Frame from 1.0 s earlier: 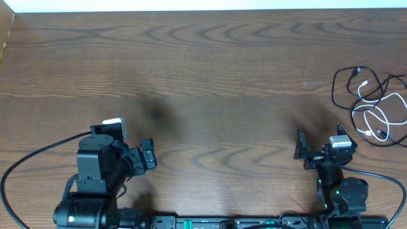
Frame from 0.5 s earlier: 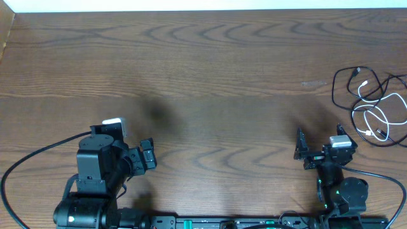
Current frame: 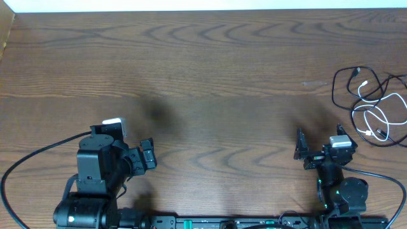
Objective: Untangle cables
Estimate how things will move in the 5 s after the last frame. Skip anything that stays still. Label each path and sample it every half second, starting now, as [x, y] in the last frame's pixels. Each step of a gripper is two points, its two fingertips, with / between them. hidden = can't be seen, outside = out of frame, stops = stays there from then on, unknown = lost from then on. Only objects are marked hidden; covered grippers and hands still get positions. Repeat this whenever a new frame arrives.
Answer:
left gripper: [110, 145]/[151, 139] [110, 152]/[151, 148] [111, 144]/[150, 140] [112, 138]/[150, 133] [114, 133]/[151, 131] [115, 129]/[152, 128] stops

